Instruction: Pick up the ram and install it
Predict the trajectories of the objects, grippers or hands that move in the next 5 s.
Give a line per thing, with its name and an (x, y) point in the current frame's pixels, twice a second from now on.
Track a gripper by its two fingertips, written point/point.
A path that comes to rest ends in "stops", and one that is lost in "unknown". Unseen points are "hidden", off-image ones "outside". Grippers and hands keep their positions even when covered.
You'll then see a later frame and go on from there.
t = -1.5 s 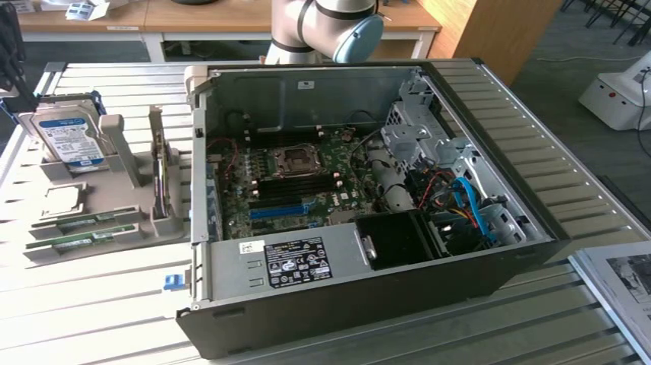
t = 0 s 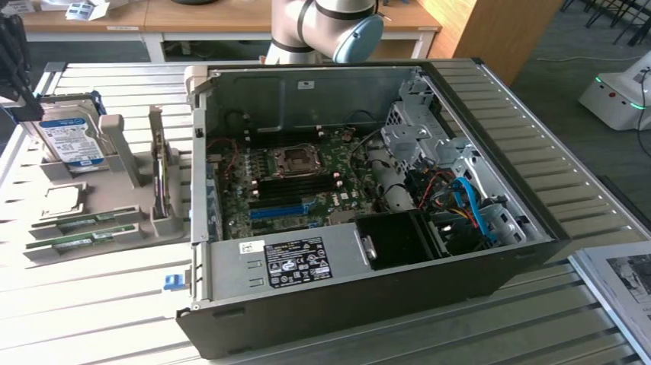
black two-finger gripper: (27, 122)/(29, 115) (32, 127)/(34, 120) (36, 133)/(38, 126) (39, 137)/(41, 130) (42, 141)/(44, 134) (45, 144)/(47, 137) (47, 147)/(49, 140) (49, 150)/(51, 143) (51, 153)/(53, 146) (53, 157)/(55, 150) (55, 160)/(57, 153)

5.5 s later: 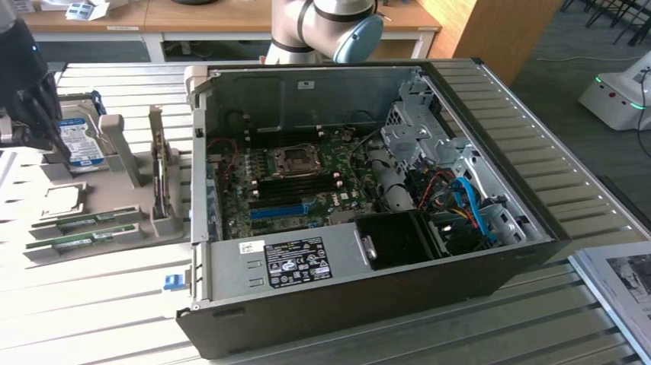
black two-finger gripper: (57, 163)/(59, 156) (59, 167)/(61, 160) (62, 170)/(64, 163) (64, 174)/(66, 167) (66, 177)/(68, 170) (69, 180)/(71, 173) (71, 184)/(73, 177) (72, 187)/(74, 180) (72, 190)/(74, 183) (70, 194)/(72, 187) (68, 197)/(70, 190)

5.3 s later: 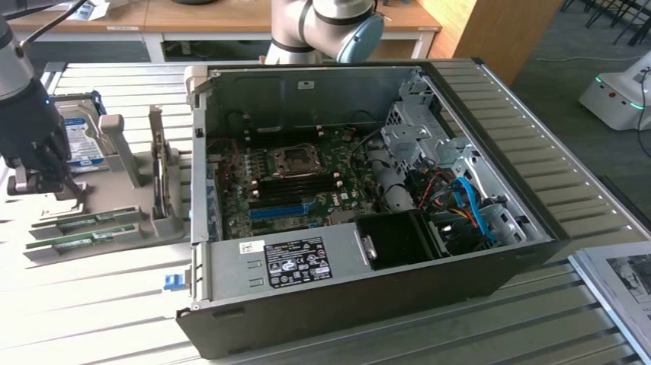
black two-finger gripper: (67, 200)/(69, 193) (65, 203)/(67, 196) (63, 206)/(65, 199) (61, 209)/(63, 202) (60, 212)/(62, 205) (60, 213)/(62, 206) (59, 215)/(61, 208) (59, 216)/(61, 209) (60, 218)/(62, 211) stops

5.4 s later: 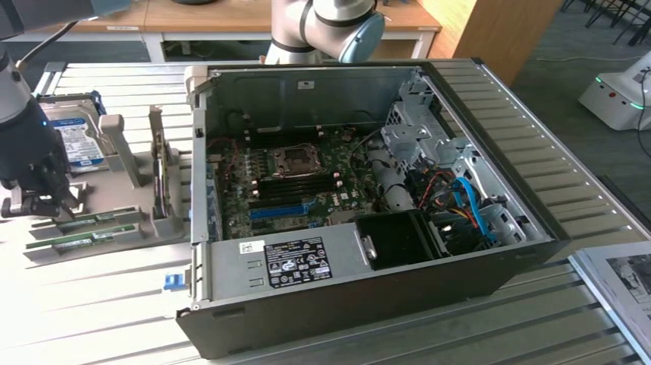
black two-finger gripper: (63, 222)/(65, 215) (64, 224)/(66, 217) (65, 226)/(67, 219) (66, 228)/(68, 221) (67, 229)/(69, 222) (67, 230)/(69, 223) (66, 231)/(68, 224) (68, 231)/(70, 224) (72, 230)/(74, 223) (76, 230)/(78, 223) (79, 230)/(81, 223)

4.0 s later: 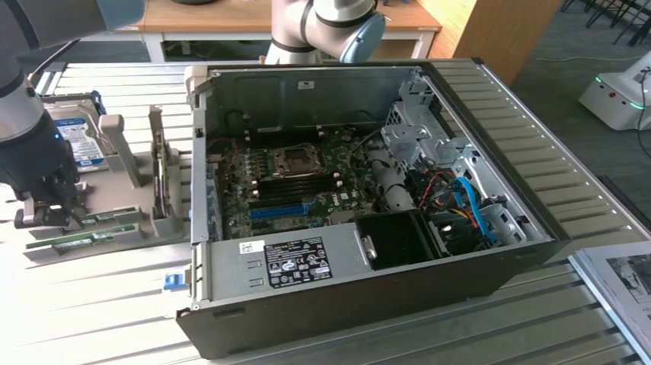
black two-finger gripper: (72, 230)/(74, 223) (76, 230)/(78, 223) (79, 230)/(81, 223) (83, 229)/(85, 222) (86, 229)/(88, 222) (88, 231)/(90, 224) (89, 234)/(91, 227) (91, 236)/(93, 229) stops

